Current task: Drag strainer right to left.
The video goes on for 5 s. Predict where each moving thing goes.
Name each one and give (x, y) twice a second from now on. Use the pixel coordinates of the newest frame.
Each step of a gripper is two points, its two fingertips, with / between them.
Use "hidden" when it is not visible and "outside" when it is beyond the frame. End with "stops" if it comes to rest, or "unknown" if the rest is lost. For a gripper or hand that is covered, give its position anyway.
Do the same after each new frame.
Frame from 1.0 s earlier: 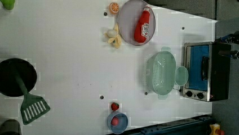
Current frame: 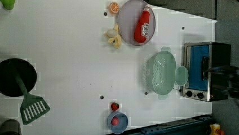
green oval strainer: (162, 73) (162, 73) (161, 73) (160, 74) (156, 70) (147, 71) (138, 71) (129, 71) (119, 71) (109, 71) (102, 70)
black robot gripper: (204, 71)/(211, 88) (167, 71)/(172, 86) (154, 63)/(155, 78) (146, 67)/(148, 82) (147, 64)/(148, 80) (136, 65)/(137, 81) (126, 65)/(128, 82) (117, 65)/(118, 82) (107, 64)/(108, 82) (95, 62)/(97, 83) (87, 61)/(88, 83)

